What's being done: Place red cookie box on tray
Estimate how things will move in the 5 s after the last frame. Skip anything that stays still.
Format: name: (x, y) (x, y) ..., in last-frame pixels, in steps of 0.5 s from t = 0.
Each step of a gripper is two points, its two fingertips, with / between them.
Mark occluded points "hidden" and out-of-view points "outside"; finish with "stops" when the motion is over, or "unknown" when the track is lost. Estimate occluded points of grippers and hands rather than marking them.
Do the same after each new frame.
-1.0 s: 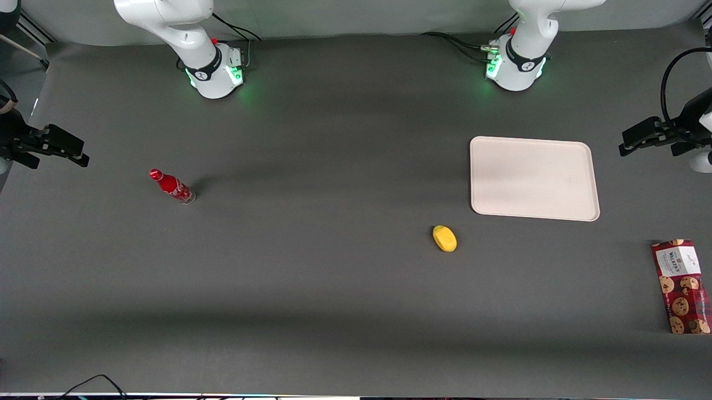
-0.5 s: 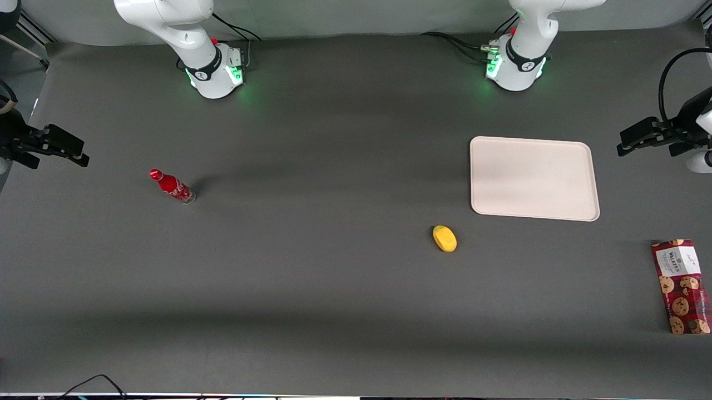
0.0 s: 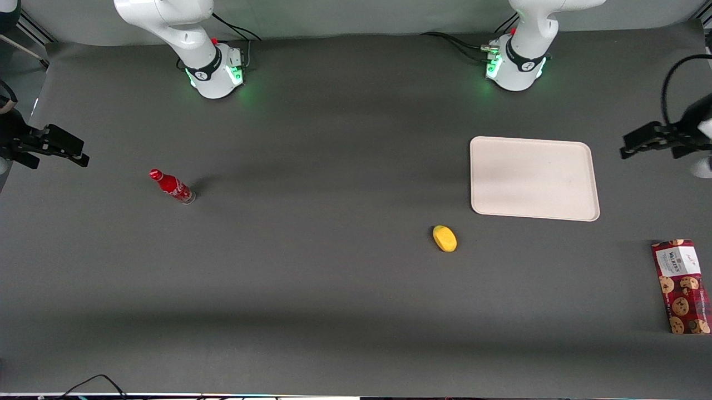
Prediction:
red cookie box: (681, 287) (681, 287) (681, 287) (681, 287) (681, 287) (681, 287) (681, 287) (681, 287) (683, 287) (682, 284) (702, 257)
gripper: (624, 155)/(672, 155) (696, 184)/outside outside (703, 251)/outside (677, 266)/outside (666, 268)/(700, 269) (656, 271)/(689, 271) (659, 276)/(693, 277) (668, 279)/(683, 279) (671, 278)/(677, 278) (690, 253)/(696, 252)

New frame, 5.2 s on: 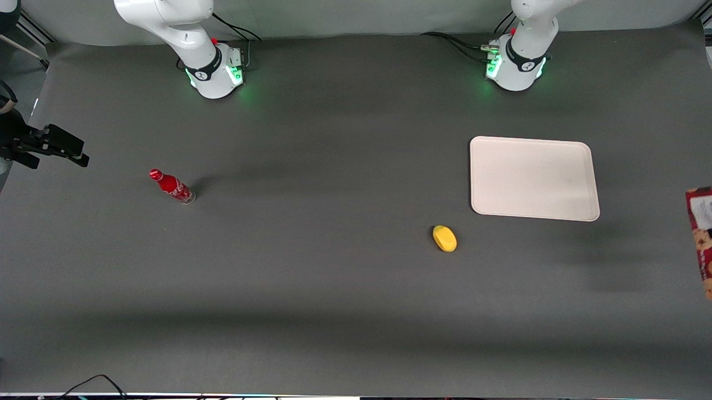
red cookie box: (711, 244) (694, 230) (635, 199) (601, 179) (595, 175) (590, 174) stops
gripper: (709, 235)/outside (678, 224)/(684, 224) (620, 186)/(625, 186) (592, 173)/(596, 173) (587, 170)/(591, 170) (583, 170)/(587, 170) (574, 170)/(597, 169) (589, 174)/(619, 174) (643, 176)/(686, 179) (632, 181)/(684, 188) (591, 186)/(638, 194)

